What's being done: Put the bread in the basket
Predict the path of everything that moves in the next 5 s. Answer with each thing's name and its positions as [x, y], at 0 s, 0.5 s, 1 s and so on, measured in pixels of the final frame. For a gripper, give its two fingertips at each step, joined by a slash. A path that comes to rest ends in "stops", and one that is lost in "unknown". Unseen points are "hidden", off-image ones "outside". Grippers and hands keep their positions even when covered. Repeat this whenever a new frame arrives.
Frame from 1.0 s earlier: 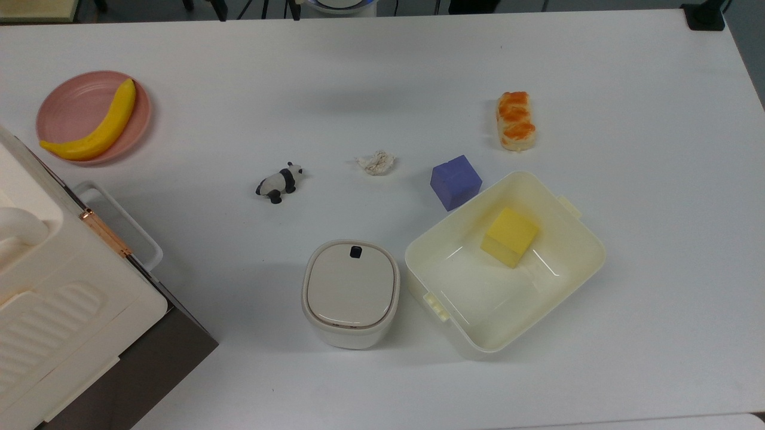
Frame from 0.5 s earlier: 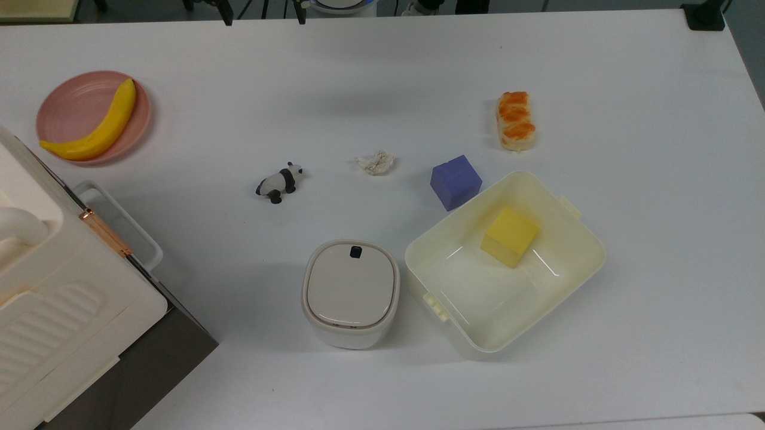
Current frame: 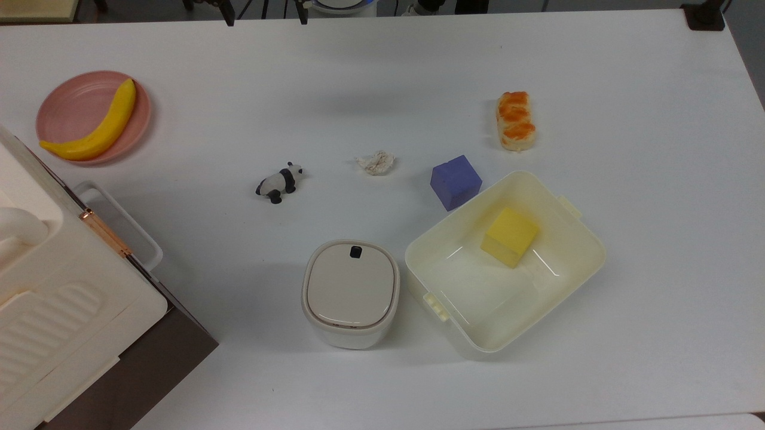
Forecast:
toasted bread roll: [515, 121] [515, 121] [515, 121] [515, 121] [515, 121] [515, 121] [515, 121] [506, 126] [488, 132] [453, 144] [449, 144]
black two-finger gripper: [231, 25]/[305, 24] [236, 27]/[310, 25] [240, 31]/[313, 29] [247, 37]/[320, 34] [272, 46]/[343, 42] [364, 56]/[432, 45] [495, 91]/[552, 84] [509, 121]/[562, 117] [491, 137]/[541, 135] [452, 148]/[504, 150] [433, 139]/[486, 140]

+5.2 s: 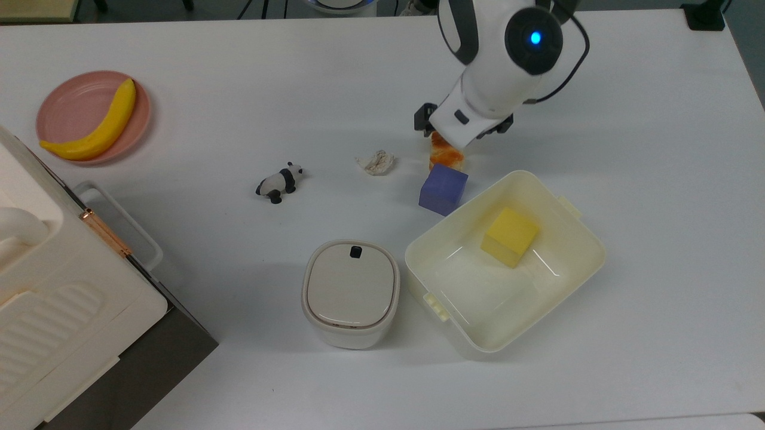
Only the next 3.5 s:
toasted bread roll: [448, 145] [450, 144] [474, 121] [466, 168] [468, 219] [473, 237] [463, 238] [463, 238]
pale yellow plastic basket: [504, 263] [504, 263] [504, 263] [504, 263] [500, 258] [492, 251] stops
black two-finger gripper: [427, 136]/[480, 137] [429, 153]/[477, 157] [458, 119]/[484, 122] [455, 161]/[482, 166] [451, 204]/[489, 215] [441, 209]/[501, 229] [428, 181]/[490, 200] [397, 125]/[463, 136]

